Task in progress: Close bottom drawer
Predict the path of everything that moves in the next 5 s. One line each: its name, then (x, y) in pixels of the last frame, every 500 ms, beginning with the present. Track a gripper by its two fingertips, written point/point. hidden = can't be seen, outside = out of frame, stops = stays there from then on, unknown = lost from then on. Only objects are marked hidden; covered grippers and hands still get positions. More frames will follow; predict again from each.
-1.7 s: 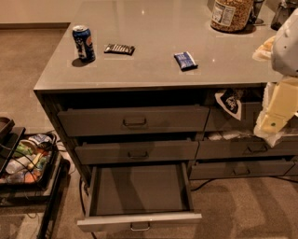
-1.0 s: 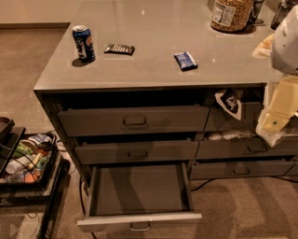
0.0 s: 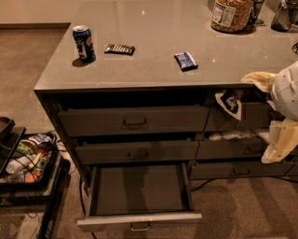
white gripper with yellow fingers: (242, 80)/(264, 161) (230, 89)/(258, 165) (224, 96)/(250, 174) (223, 102)/(242, 185) (206, 122)/(217, 199) (196, 130)/(209, 204) (187, 136)/(202, 207) (179, 142)/(193, 210) (170, 150)/(181, 214) (161, 152)/(164, 211) (156, 155)/(155, 209)

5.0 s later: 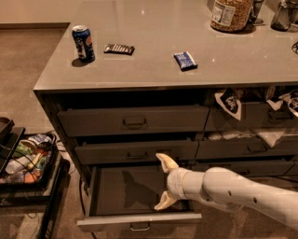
white gripper with yellow fingers: (156, 155)/(155, 209) (160, 162)/(159, 215) (164, 169)/(163, 222) (162, 179)/(162, 232) (161, 183)/(161, 234) (162, 186)/(162, 235) (163, 196)/(163, 237) (163, 204)/(162, 237) (161, 209)/(161, 237) (160, 213)/(159, 237) (158, 221)/(158, 236)

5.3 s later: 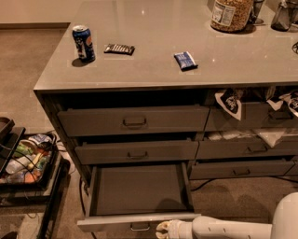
gray drawer with metal handle: (140, 196) (140, 196) (140, 196) (140, 196) (140, 195) (140, 191) (140, 190) (139, 187) (139, 184) (139, 182) (139, 181)
white gripper with yellow fingers: (157, 228)/(156, 233) (156, 229)/(156, 232) (155, 229)/(155, 231) (154, 227)/(154, 229) (152, 224)/(152, 225) (152, 220)/(152, 222) (152, 218)/(152, 220) (153, 213)/(153, 215) (154, 208)/(154, 210) (155, 204)/(155, 206) (155, 203)/(155, 204)

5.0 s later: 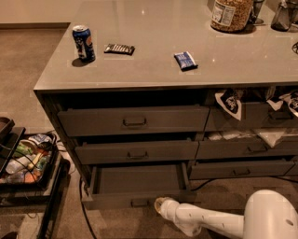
gray drawer with metal handle: (139, 181) (139, 177) (139, 173) (139, 170) (138, 168) (138, 165) stops
white gripper with yellow fingers: (155, 203)/(155, 204) (154, 199)/(154, 201) (154, 195)/(154, 197) (154, 191)/(154, 192) (152, 187)/(152, 189) (151, 181)/(151, 183) (152, 178)/(151, 180) (153, 182)/(153, 184) (154, 187)/(154, 188) (157, 190)/(156, 192) (161, 191)/(160, 193)

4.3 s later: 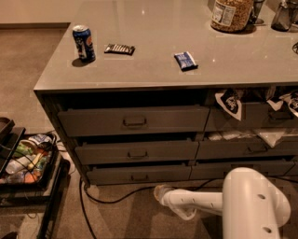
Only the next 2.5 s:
white gripper with yellow fingers: (155, 190)/(155, 191) (160, 191)/(159, 192) (164, 192)/(163, 193) (167, 193)/(166, 194) stops

